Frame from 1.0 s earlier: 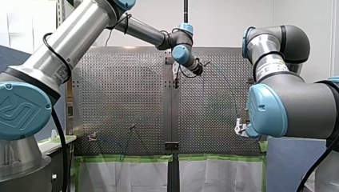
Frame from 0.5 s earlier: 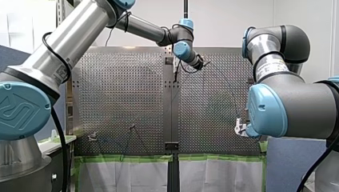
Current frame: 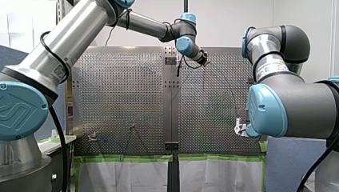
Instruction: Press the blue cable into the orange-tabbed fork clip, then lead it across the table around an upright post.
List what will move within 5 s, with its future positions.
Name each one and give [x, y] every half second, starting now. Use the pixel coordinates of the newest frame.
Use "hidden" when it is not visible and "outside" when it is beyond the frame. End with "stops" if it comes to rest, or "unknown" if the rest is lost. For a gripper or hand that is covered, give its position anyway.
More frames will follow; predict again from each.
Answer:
robot's left gripper: [205, 60] [204, 61] [204, 62] [203, 62] [202, 62] [199, 63] [197, 63] [193, 56] [189, 46] [184, 35] [179, 26]
robot's right gripper: [255, 131] [254, 131] [252, 131] [250, 131] stops

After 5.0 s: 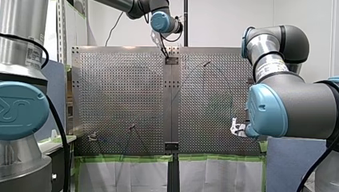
robot's left gripper: [179, 26] [176, 34] [174, 46] [174, 70] [172, 82] [167, 89] [157, 103] [153, 110] stops

